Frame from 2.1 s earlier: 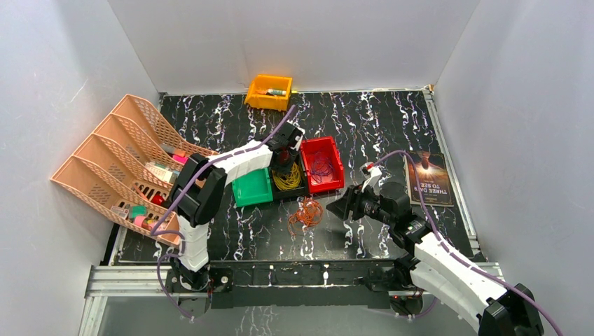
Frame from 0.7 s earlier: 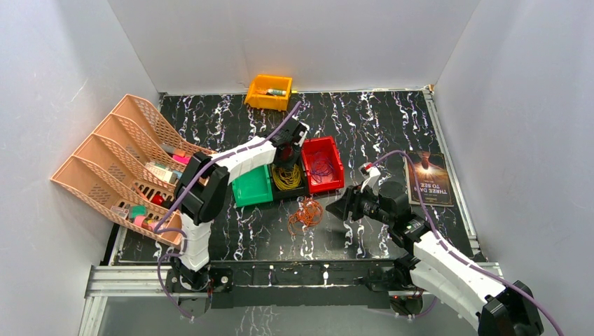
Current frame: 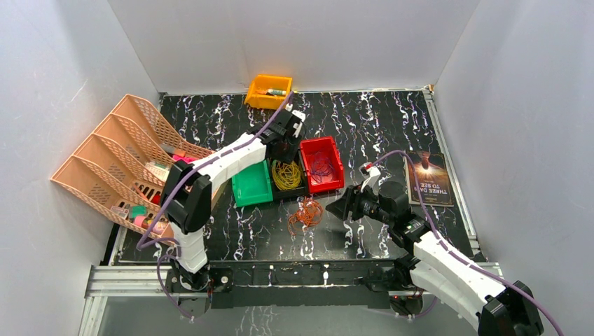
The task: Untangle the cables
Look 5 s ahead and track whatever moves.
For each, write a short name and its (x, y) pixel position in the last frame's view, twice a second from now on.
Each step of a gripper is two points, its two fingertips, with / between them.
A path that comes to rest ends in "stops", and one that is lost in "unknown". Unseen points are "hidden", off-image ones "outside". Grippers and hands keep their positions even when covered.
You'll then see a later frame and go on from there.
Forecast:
orange cable: (305, 214) (305, 214) (305, 214) (305, 215) (305, 215) (306, 214) (311, 206) (312, 205) (313, 206) (315, 194) (303, 176)
robot's left gripper: (276, 154)/(287, 159) (274, 150)/(289, 156) (293, 183)/(310, 188) (304, 200)/(322, 203) (308, 205)/(316, 206) (308, 195)/(309, 196) (314, 183)/(315, 184) (323, 186)/(324, 187) (328, 185)/(329, 186) (329, 168)/(330, 169) (297, 144)/(298, 145)
robot's right gripper: (326, 206)/(337, 202) (330, 203)/(341, 201) (338, 195)/(351, 195) (337, 196)/(350, 196) (337, 197)/(350, 197) (334, 192)/(347, 190) (323, 189)/(334, 179) (317, 189)/(327, 180) (315, 191)/(323, 187) (317, 193)/(322, 191) (324, 197)/(328, 196)

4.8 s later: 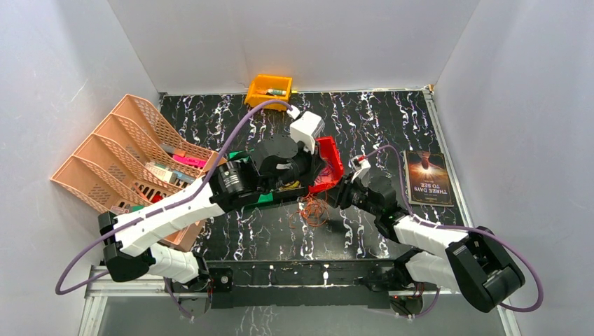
orange cable: (312, 188) (289, 157) (273, 158) (256, 164) (240, 156) (244, 162) (248, 168) (245, 177) (247, 179) stops
robot's left gripper: (326, 162)/(327, 163) (287, 141)/(288, 141) (256, 130)/(257, 130) (246, 129)/(248, 129) (237, 136)/(239, 136) (238, 140)/(240, 140) (240, 146)/(242, 146) (243, 157)/(244, 157) (248, 168)/(249, 168) (239, 161)/(255, 162) (249, 155)/(268, 157)
robot's right gripper: (319, 193)/(322, 192) (325, 197)/(330, 196) (329, 204)/(338, 202) (331, 206)/(342, 203) (331, 206)/(342, 204) (331, 207)/(343, 204) (332, 206)/(344, 204) (332, 207)/(344, 204) (335, 208)/(347, 205) stops

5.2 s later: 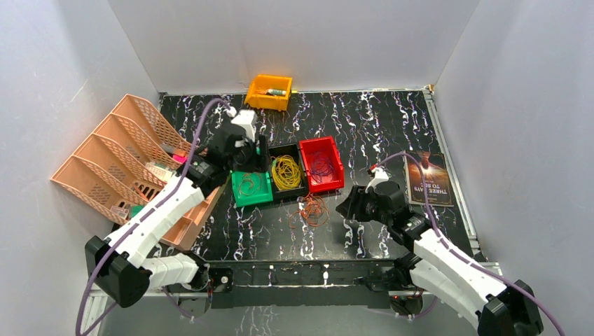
orange cable: (314, 211) (314, 211) (314, 211) (313, 210) (317, 206) (327, 191) (320, 190) (318, 192) (314, 195) stops
orange cable: (313, 213) (313, 213) (313, 213) (312, 213) (316, 213) (326, 209) (315, 211) (314, 211) (311, 215) (306, 216) (311, 213)
robot's left gripper: (251, 158)/(270, 160) (256, 173)/(275, 175) (248, 170)/(268, 172) (247, 170)/(268, 171) (250, 171)/(271, 173) (272, 162)/(290, 167) (297, 173)/(311, 183) (315, 181)/(327, 192) (328, 183)/(331, 186) (326, 181)/(327, 182) (329, 175)/(330, 175)
robot's right gripper: (337, 208)/(348, 208) (321, 207)/(331, 209) (314, 201)/(320, 203) (312, 204)/(316, 205) (316, 194)/(316, 194) (327, 183)/(327, 183) (331, 165)/(331, 165) (321, 169)/(321, 169) (319, 169)/(319, 169) (331, 164)/(336, 165) (327, 186)/(340, 186)

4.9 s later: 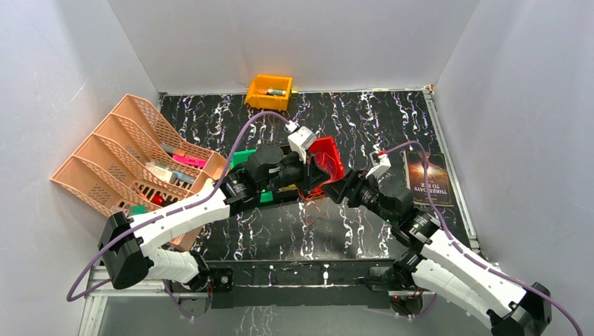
orange cable: (312, 193) (313, 194) (316, 178) (314, 155) (312, 136) (305, 132) (297, 135) (296, 137) (273, 136) (253, 150) (247, 153)
orange cable: (311, 213) (311, 213) (315, 213) (320, 213) (321, 210) (322, 207) stops
robot's left gripper: (330, 176)/(331, 177) (332, 180)/(333, 180) (339, 144)/(340, 145) (327, 118)/(329, 119) (320, 82)/(321, 83) (320, 82)/(322, 83) (320, 83)/(322, 84) (312, 84)/(314, 85) (273, 82)/(275, 83) (255, 88)/(257, 89) (252, 96)/(253, 96)
robot's right gripper: (322, 185)/(336, 186) (313, 183)/(326, 185) (314, 200)/(327, 203) (320, 215)/(334, 218) (321, 215)/(334, 217) (327, 213)/(341, 214) (334, 205)/(348, 206) (330, 207)/(345, 207) stops

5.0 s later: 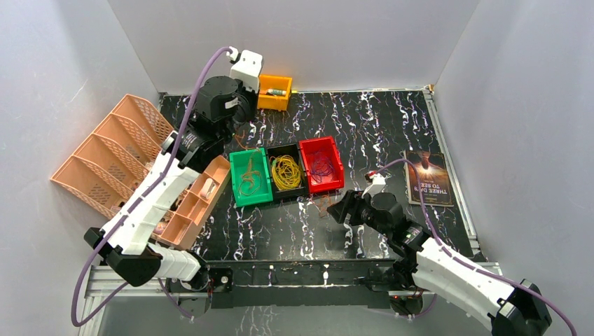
orange cable: (247, 153) (247, 162) (249, 163) (249, 168) (249, 172) stops
robot's left gripper: (253, 93)/(255, 93) (253, 108)/(255, 109) (253, 115)/(254, 116) (255, 129)/(256, 130) (257, 138)/(258, 138) (249, 150)/(251, 150) (250, 161)/(251, 161) (252, 169)/(254, 169) (244, 161)/(249, 161) (243, 160)/(247, 161) (236, 160)/(249, 161)
robot's right gripper: (328, 208)/(343, 207) (328, 208)/(343, 207) (328, 207)/(343, 207) (339, 191)/(357, 191) (347, 180)/(370, 178) (347, 181)/(372, 179) (344, 182)/(370, 181) (342, 185)/(367, 183) (338, 187)/(363, 185) stops

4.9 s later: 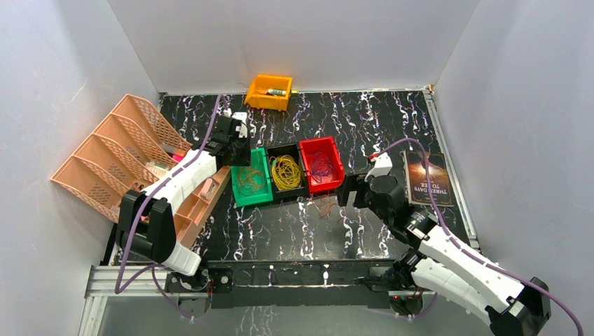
robot's left gripper: (241, 160)/(249, 161) (234, 160)/(247, 160) (243, 160)/(245, 160) (240, 154)/(241, 154) (238, 166)/(239, 166) (238, 172)/(239, 172) (239, 169)/(242, 169) (234, 156)/(245, 156) (251, 167)/(262, 168) (256, 175)/(267, 175) (252, 173)/(264, 173)
robot's right gripper: (337, 188)/(360, 186) (336, 189)/(360, 186) (336, 189)/(360, 186) (336, 191)/(360, 188) (333, 192)/(357, 189) (333, 192)/(356, 189) (333, 191)/(356, 188) (334, 192)/(358, 190) (331, 204)/(350, 204) (323, 204)/(335, 206) (324, 203)/(330, 204)

